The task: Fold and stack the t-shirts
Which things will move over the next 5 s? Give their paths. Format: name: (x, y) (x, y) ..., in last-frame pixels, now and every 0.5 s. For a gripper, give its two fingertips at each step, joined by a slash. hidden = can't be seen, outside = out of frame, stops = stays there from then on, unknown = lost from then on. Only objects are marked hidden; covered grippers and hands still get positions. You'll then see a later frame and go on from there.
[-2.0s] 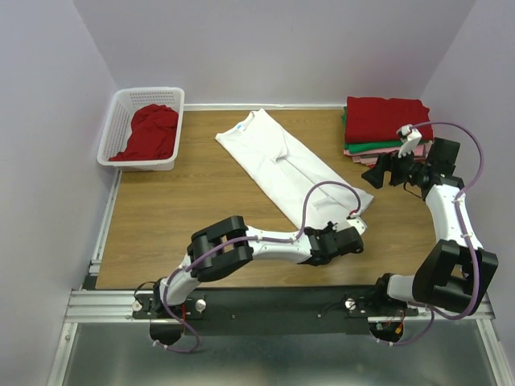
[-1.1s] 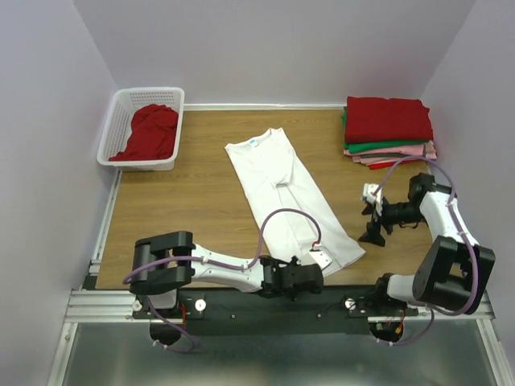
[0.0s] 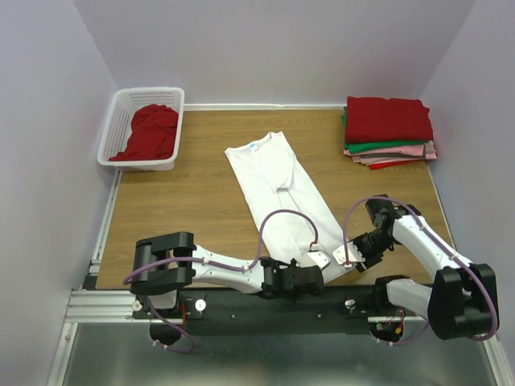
white t-shirt: (286, 205) (286, 203) (285, 201) (284, 195) (282, 188) (282, 183) (281, 180) (279, 178) (276, 176) stops
robot's left gripper: (297, 290)/(297, 290) (297, 290)/(297, 290) (293, 284)/(293, 284) (280, 239)/(280, 239) (263, 200)/(263, 200) (255, 189)/(255, 189) (240, 180)/(256, 182) (232, 153)/(250, 160) (271, 216)/(275, 237) (272, 219)/(274, 236) (268, 218)/(270, 227)
robot's right gripper: (359, 265)/(352, 254) (358, 265)/(355, 261) (349, 250)/(349, 250) (332, 214)/(332, 214) (311, 176)/(311, 176) (298, 162)/(298, 162) (294, 157)/(300, 145) (300, 174)/(310, 157) (326, 211)/(328, 192) stops

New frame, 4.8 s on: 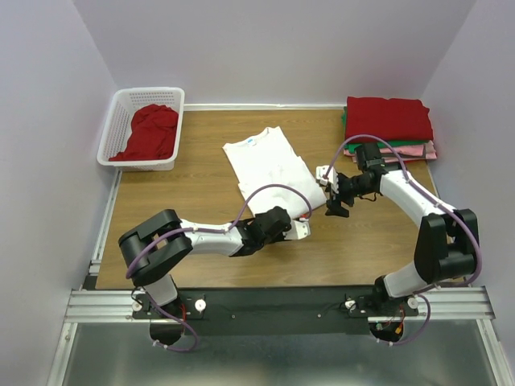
white t-shirt: (274, 175) (272, 175) (270, 175) (272, 177) (277, 181) (289, 193) (298, 199) (301, 189) (301, 174) (301, 154) (304, 159)
robot's left gripper: (269, 216)/(271, 228) (267, 225)/(267, 225) (266, 227)/(266, 227) (266, 228)/(266, 228) (267, 232)/(267, 232) (273, 248)/(273, 248) (277, 238)/(277, 238) (278, 197)/(278, 197) (278, 164)/(278, 164) (278, 149)/(278, 149) (274, 175)/(274, 175)
robot's right gripper: (325, 213)/(325, 192) (321, 220)/(316, 200) (315, 213)/(311, 196) (311, 207)/(310, 200) (313, 210)/(313, 210) (325, 228)/(325, 228) (329, 230)/(329, 230) (327, 200)/(327, 200) (329, 168)/(329, 168) (327, 153)/(327, 153) (329, 174)/(329, 174)

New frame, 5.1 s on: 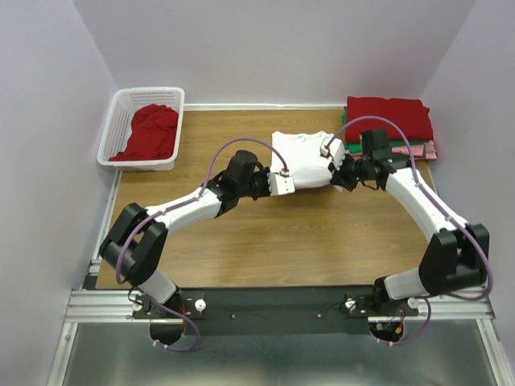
white t-shirt: (304, 160) (311, 199) (311, 194) (309, 175) (309, 164) (306, 159) stops
robot's left gripper: (276, 183)/(276, 183) (286, 217)/(286, 217) (279, 186)/(279, 186) (280, 155)/(280, 155) (281, 137)/(281, 137) (282, 133)/(282, 133) (262, 107)/(278, 122) (247, 140)/(266, 145) (239, 158)/(258, 161) (218, 147)/(235, 148) (237, 165)/(252, 166)
robot's right gripper: (331, 182)/(331, 182) (339, 204)/(339, 204) (336, 178)/(336, 178) (334, 153)/(334, 153) (333, 141)/(333, 141) (332, 140)/(332, 140) (335, 129)/(348, 123) (324, 134)/(338, 123) (325, 171)/(339, 160) (330, 176)/(343, 168) (335, 180)/(347, 173)

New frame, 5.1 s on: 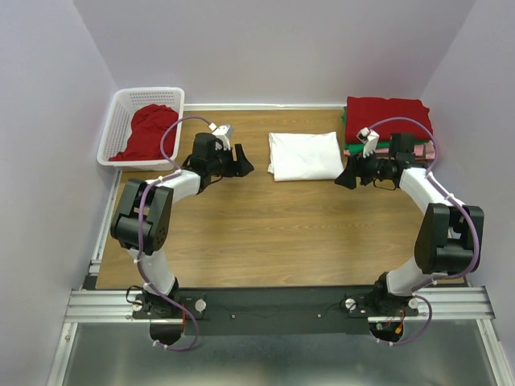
white t-shirt: (306, 157) (306, 157) (306, 157) (306, 157) (306, 157) (306, 157) (306, 157) (307, 157) (305, 164) (293, 183) (282, 196)
robot's left gripper: (239, 166)/(253, 167) (250, 158)/(265, 158) (267, 161)/(282, 161) (269, 165)/(285, 165) (271, 166)/(286, 166) (271, 166)/(286, 166) (271, 170)/(282, 169) (277, 172)/(278, 172) (282, 178)/(282, 178) (265, 202)/(265, 202) (248, 215)/(255, 213)
robot's right gripper: (335, 181)/(348, 174) (338, 180)/(350, 173) (339, 180)/(351, 173) (339, 180)/(351, 173) (340, 180)/(352, 173) (340, 180)/(352, 173) (341, 179)/(353, 173) (342, 179)/(354, 172) (342, 179)/(354, 172) (342, 180)/(353, 173) (314, 184)/(325, 181)

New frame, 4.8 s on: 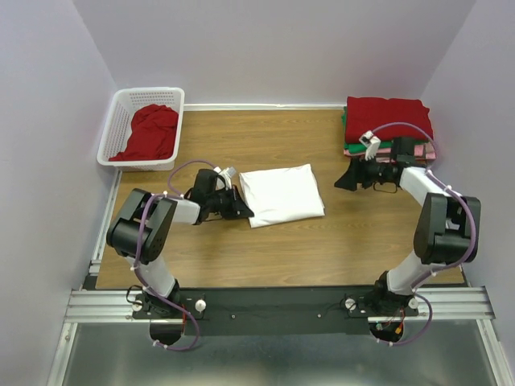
white t-shirt: (282, 195) (282, 197) (277, 199) (269, 207) (270, 217) (275, 215) (275, 216) (270, 224) (278, 216) (281, 203) (294, 179)
robot's left gripper: (253, 213)/(254, 213) (235, 197)/(248, 197) (193, 168)/(216, 173) (189, 170)/(213, 175) stops
robot's right gripper: (335, 184)/(346, 179) (304, 179)/(317, 178) (290, 180)/(301, 178) (289, 187)/(289, 187) (288, 193)/(288, 193) (294, 189)/(304, 186) (285, 196)/(295, 190) (286, 200)/(286, 200) (292, 189)/(292, 189) (295, 177)/(295, 177) (307, 157)/(307, 157)

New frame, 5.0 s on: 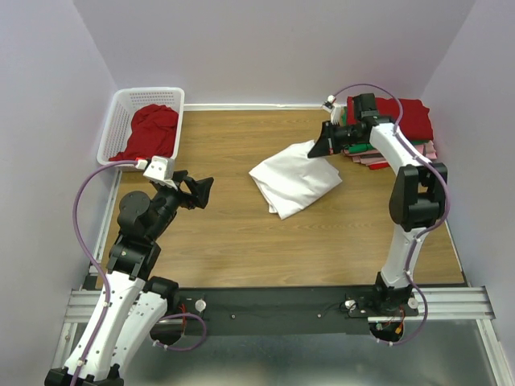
white t-shirt: (295, 178) (306, 160) (324, 135) (336, 123) (348, 114) (356, 108) (365, 103) (370, 103) (374, 107) (378, 111) (381, 109)
robot's right gripper: (308, 156)/(308, 156) (318, 139)/(318, 139) (334, 112)/(334, 112) (349, 102)/(349, 102) (358, 93)/(358, 93) (367, 88)/(367, 88) (379, 80)/(379, 80) (384, 84)/(384, 84) (393, 85)/(393, 85) (403, 86)/(403, 86) (410, 91)/(414, 91)

